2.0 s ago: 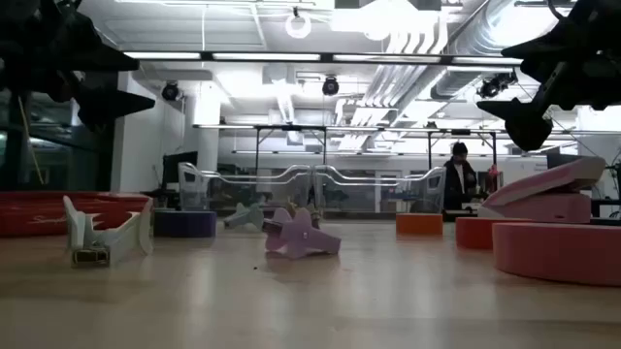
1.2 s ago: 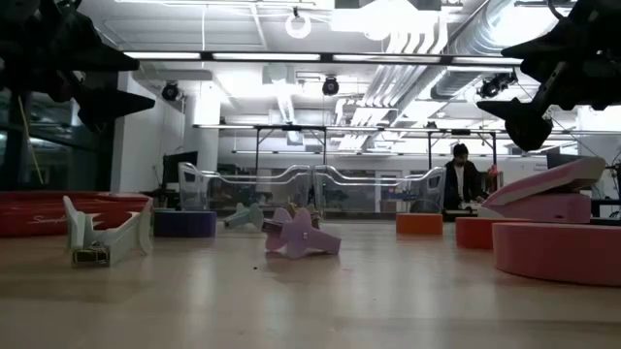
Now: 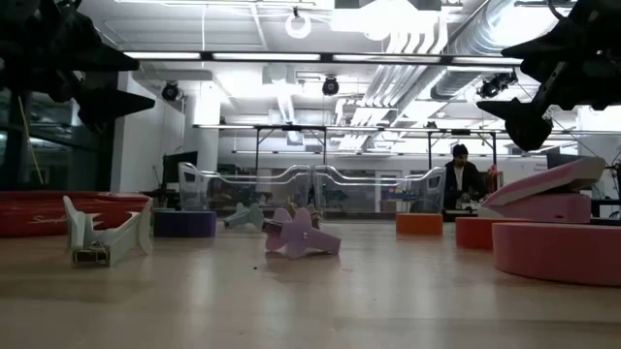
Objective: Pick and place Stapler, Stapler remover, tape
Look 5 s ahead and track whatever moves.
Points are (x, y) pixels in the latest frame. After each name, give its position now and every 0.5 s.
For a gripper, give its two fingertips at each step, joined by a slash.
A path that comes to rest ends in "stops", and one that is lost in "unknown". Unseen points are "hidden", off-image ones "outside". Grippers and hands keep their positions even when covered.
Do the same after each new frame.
robot's left gripper: (154, 103)/(138, 69) (154, 103)/(138, 68) (155, 104)/(140, 70) (159, 61)/(160, 39) (154, 35)/(176, 24) outside (207, 16)/(223, 4) (200, 73)/(224, 68) (134, 123)/(166, 126) (99, 166)/(134, 175) (90, 183)/(128, 192)

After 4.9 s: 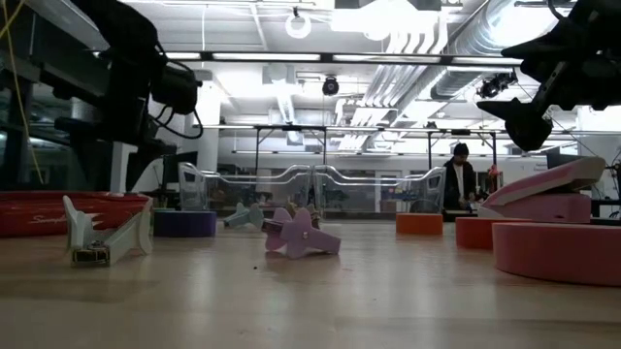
dark blue-grey staple remover: hidden hidden hidden hidden hidden hidden hidden hidden (122, 177) (120, 127) (75, 87)
robot's left gripper: (91, 180)/(128, 190) (100, 189)/(135, 197) (95, 197)/(128, 207) (95, 203)/(129, 214) (97, 211)/(128, 220) (111, 216)/(125, 219) (112, 217)/(122, 219) (111, 202)/(120, 204) (125, 181)/(133, 180) (116, 134)/(123, 131) (62, 87)/(63, 78)

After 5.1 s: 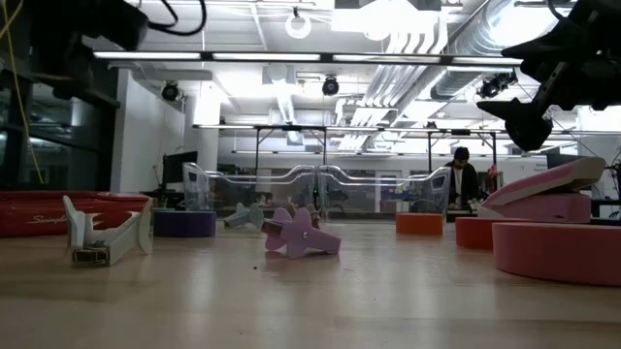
dark blue-grey staple remover: (64, 80) (25, 41) (1, 35) hidden hidden hidden hidden hidden hidden hidden hidden
robot's left gripper: (44, 81)/(42, 71) outside outside outside outside outside outside (118, 33)/outside (214, 94)/(266, 60) (221, 121)/(281, 93) (242, 121)/(298, 94)

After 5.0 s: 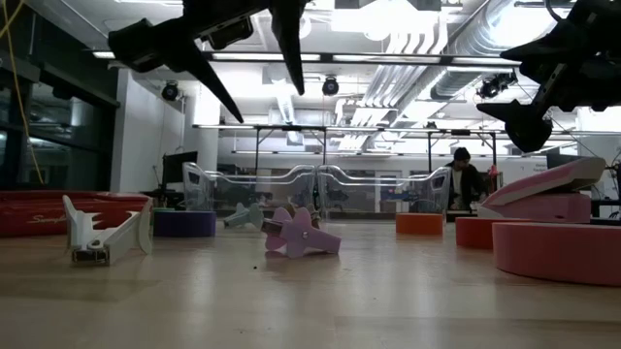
light teal staple remover: (244, 216) (244, 216) (244, 216) (244, 216) (244, 216) (244, 216) (246, 216) (249, 217) (227, 189) (190, 143) (144, 92)
robot's left gripper: (242, 121)/(298, 94) (218, 119)/(266, 96) (176, 102)/(205, 103) (230, 135)/(246, 140) (220, 190)/(237, 197) (227, 212)/(242, 217) (241, 212)/(255, 215) (241, 230)/(249, 233) (243, 222)/(247, 223) (196, 173)/(196, 171) (133, 103)/(130, 95)

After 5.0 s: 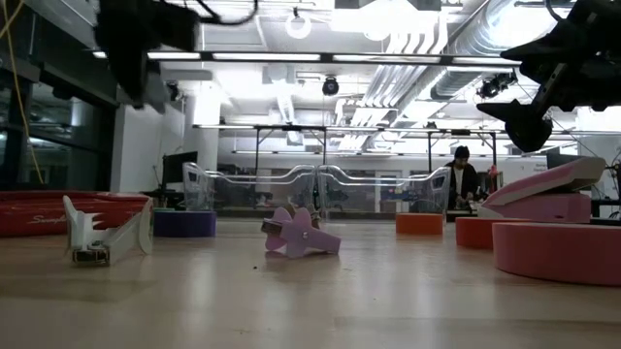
light teal staple remover: (144, 92) (47, 41) hidden hidden hidden hidden hidden hidden hidden hidden hidden
robot's left gripper: (133, 103)/(130, 95) (26, 53)/(12, 37) outside outside outside outside outside outside (88, 106)/(118, 122) (93, 173)/(124, 188) (47, 193)/(83, 213)

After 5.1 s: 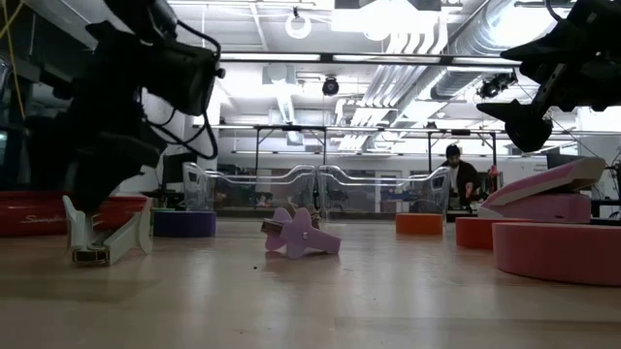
red Swingline stapler: (66, 213) (66, 213) (68, 211) (82, 192) (140, 145) (203, 112) (224, 121) (240, 134) (248, 144) (252, 161) (256, 175)
robot's left gripper: (38, 204)/(75, 223) outside/(18, 239) outside/(9, 236) (9, 213)/(19, 224) (112, 138)/(115, 140) (183, 119)/(190, 117) (203, 129)/(213, 124) (219, 147)/(224, 143) (232, 148)/(229, 146) (231, 166)/(226, 166) (235, 176)/(230, 177)

